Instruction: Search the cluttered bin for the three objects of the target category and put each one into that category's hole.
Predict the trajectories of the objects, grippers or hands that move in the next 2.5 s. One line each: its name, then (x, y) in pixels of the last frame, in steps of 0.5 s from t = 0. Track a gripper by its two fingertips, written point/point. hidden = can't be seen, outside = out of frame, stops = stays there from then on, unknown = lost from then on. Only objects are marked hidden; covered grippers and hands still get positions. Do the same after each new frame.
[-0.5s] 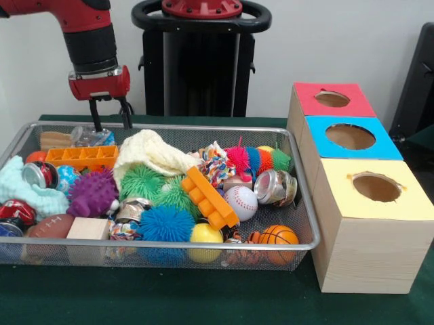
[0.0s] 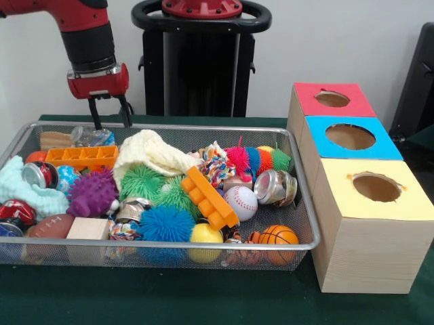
gripper: (123, 127)/(102, 130) (124, 126)/(104, 129) (125, 126)/(104, 129) (112, 131)/(91, 134) (102, 142)/(79, 144) (113, 147)/(90, 150)

